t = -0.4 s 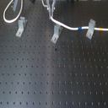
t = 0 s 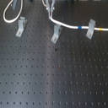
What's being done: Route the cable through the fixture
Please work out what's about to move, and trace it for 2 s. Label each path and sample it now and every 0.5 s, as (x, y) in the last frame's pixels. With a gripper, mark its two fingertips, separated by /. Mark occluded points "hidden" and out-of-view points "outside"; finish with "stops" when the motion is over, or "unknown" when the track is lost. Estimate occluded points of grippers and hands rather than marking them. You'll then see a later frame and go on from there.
white cable: (53, 20) (52, 20) (52, 21) (53, 22) (54, 23)
robot gripper: (49, 19)/(51, 18) (49, 19)/(51, 19) (50, 20)/(52, 20) (51, 21)/(53, 21) (52, 21)/(54, 21)

